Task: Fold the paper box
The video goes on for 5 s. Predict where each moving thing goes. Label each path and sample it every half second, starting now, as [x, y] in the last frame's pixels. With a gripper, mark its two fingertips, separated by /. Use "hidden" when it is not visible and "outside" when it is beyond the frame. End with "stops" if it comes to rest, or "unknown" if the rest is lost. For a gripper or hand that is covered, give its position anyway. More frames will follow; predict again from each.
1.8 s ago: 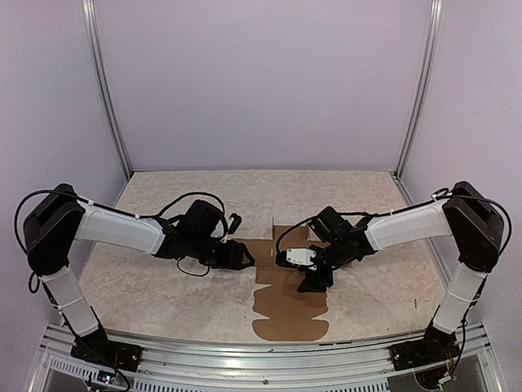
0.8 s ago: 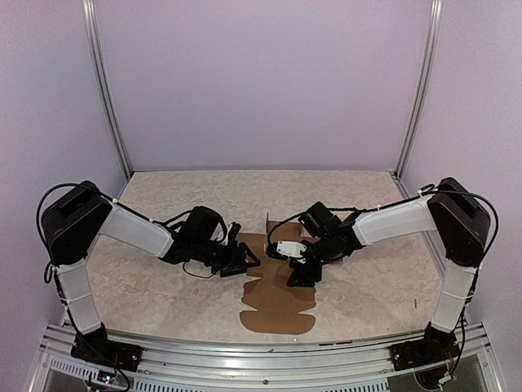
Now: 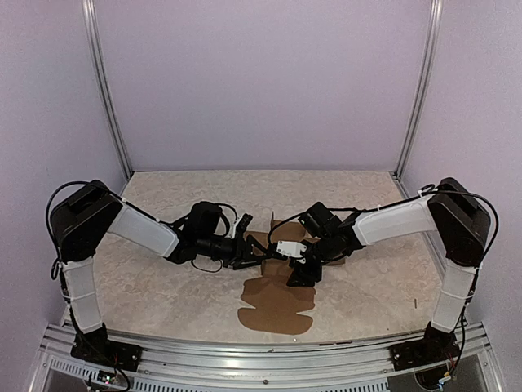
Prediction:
brown cardboard box blank: [283, 272] [285, 272] [287, 272] [288, 271] [289, 271] [290, 270] [293, 270] [297, 270] [298, 270] [299, 264] [294, 242]
robot's left gripper: [261, 262]/[270, 256] [268, 264]/[276, 257] [276, 265]/[282, 258] [277, 264]/[283, 258] [277, 263]/[284, 261] [278, 265]/[284, 264] [284, 268]/[291, 271] [285, 269]/[292, 271] [286, 268]/[293, 271] [278, 266]/[288, 270] [245, 178]/[260, 185]
robot's right gripper: [289, 285]/[291, 267] [289, 285]/[292, 267] [289, 285]/[292, 266] [313, 279]/[314, 257] [331, 281]/[325, 258] [326, 278]/[321, 255] [342, 234]/[349, 220] [352, 246]/[364, 240] [355, 255]/[366, 252] [352, 242]/[352, 242] [355, 204]/[356, 204]

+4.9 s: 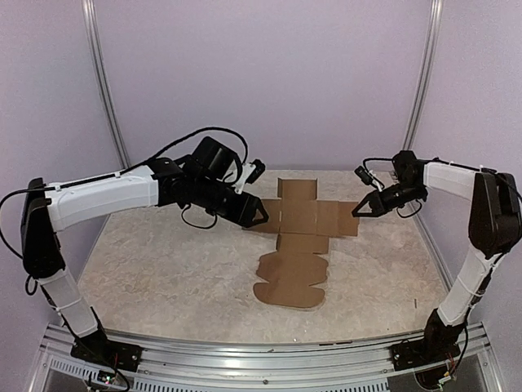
brown cardboard box blank: [297, 240] [287, 248] [283, 254] [282, 250] [280, 253] [288, 261] [281, 258] [280, 233] [280, 206] [286, 202] [288, 204]
robot's left gripper: [253, 215]/[267, 220] [259, 174]/[272, 190] [265, 192]/[271, 203] [268, 200]/[270, 204] [246, 158]/[258, 177] [258, 181]/[264, 196] [254, 180]/[261, 198] [264, 198]/[265, 199] [251, 178]/[251, 178] [258, 177]/[259, 177] [250, 176]/[251, 176]
robot's right gripper: [355, 214]/[355, 213] [344, 204]/[344, 204] [339, 208]/[339, 207] [339, 207]/[339, 207] [339, 203]/[339, 203] [341, 205]/[341, 205] [337, 205]/[337, 205] [334, 196]/[334, 193] [338, 198]/[343, 188] [322, 195]/[326, 182] [319, 191]/[320, 185]

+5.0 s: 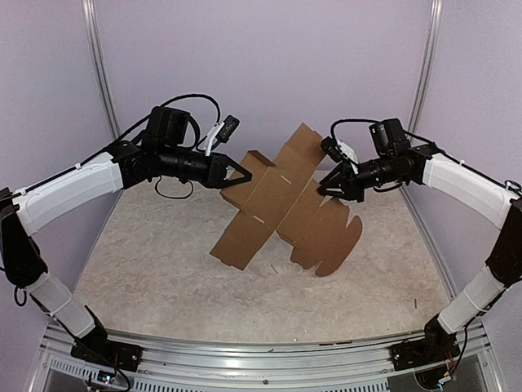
brown cardboard box blank: [288, 204] [284, 212] [283, 245] [285, 281] [292, 279] [293, 276] [291, 279] [289, 282] [287, 283] [283, 286] [281, 287]
robot's left gripper: [250, 176]/[250, 177] [244, 174]/[244, 174] [246, 217]/[246, 217] [243, 257]/[243, 256] [249, 251]/[249, 251] [249, 248]/[249, 248] [247, 252]/[248, 252] [246, 256]/[247, 256] [244, 256]/[247, 255] [230, 249]/[236, 252] [267, 304]/[267, 304]
robot's right gripper: [319, 191]/[320, 186] [312, 195]/[312, 193] [300, 230]/[301, 227] [305, 223]/[306, 220] [311, 241]/[313, 238] [311, 253]/[312, 250] [303, 258]/[304, 254] [299, 269]/[300, 263] [296, 276]/[297, 272] [291, 279]/[292, 276] [288, 280]/[288, 278]

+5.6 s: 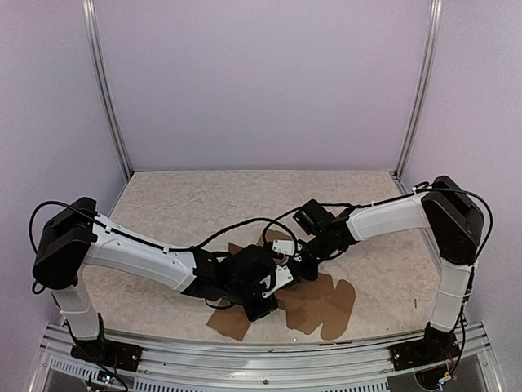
robot's left gripper: [275, 303]/[275, 303] [280, 292]/[281, 293] [284, 292]/[284, 293] [283, 289]/[283, 289] [278, 250]/[279, 252] [268, 300]/[268, 301] [270, 303]/[270, 303] [275, 298]/[275, 298] stops

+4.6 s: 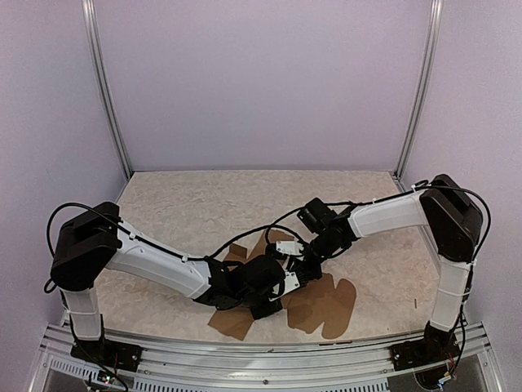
brown cardboard box blank: [282, 287] [282, 287] [288, 286] [294, 285] [294, 285] [294, 285] [294, 285] [294, 285] [294, 285] [300, 267] [299, 256]
robot's left gripper: [277, 297]/[277, 297] [277, 297]/[277, 297] [274, 267]/[278, 275] [212, 238]/[249, 249] [177, 277]/[213, 277] [171, 291]/[201, 287] [203, 260]/[223, 250] [204, 267]/[224, 258] [203, 269]/[224, 259] [213, 254]/[233, 243] [235, 237]/[247, 229]
robot's right gripper: [290, 283]/[290, 275] [292, 285]/[292, 277] [306, 276]/[306, 268] [325, 200]/[339, 172] [333, 223]/[351, 201] [335, 191]/[355, 168] [301, 211]/[308, 196] [264, 241]/[271, 227] [266, 244]/[268, 241] [271, 223]/[271, 223] [279, 206]/[279, 206]

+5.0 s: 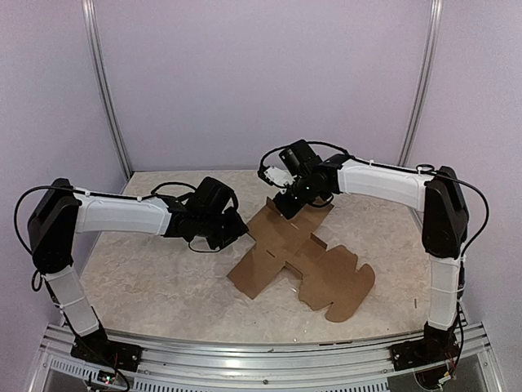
brown cardboard box blank: [299, 256] [300, 255] [290, 256] [299, 261] [296, 257] [292, 257] [293, 261] [292, 261] [287, 254] [293, 252] [301, 259]
robot's left gripper: [236, 236]/[247, 229] [246, 230]/[247, 229] [253, 211]/[254, 211] [277, 208]/[278, 209] [280, 202]/[281, 203] [281, 206]/[281, 206] [281, 209]/[282, 210] [281, 208]/[281, 208] [280, 212]/[289, 216] [281, 221]/[290, 225] [209, 217]/[224, 218]
robot's right gripper: [280, 207]/[280, 206] [281, 202]/[283, 202] [301, 168]/[312, 157] [312, 202]/[313, 186] [307, 213]/[307, 202] [305, 207]/[305, 204] [304, 208]/[305, 207] [305, 214]/[305, 213] stops

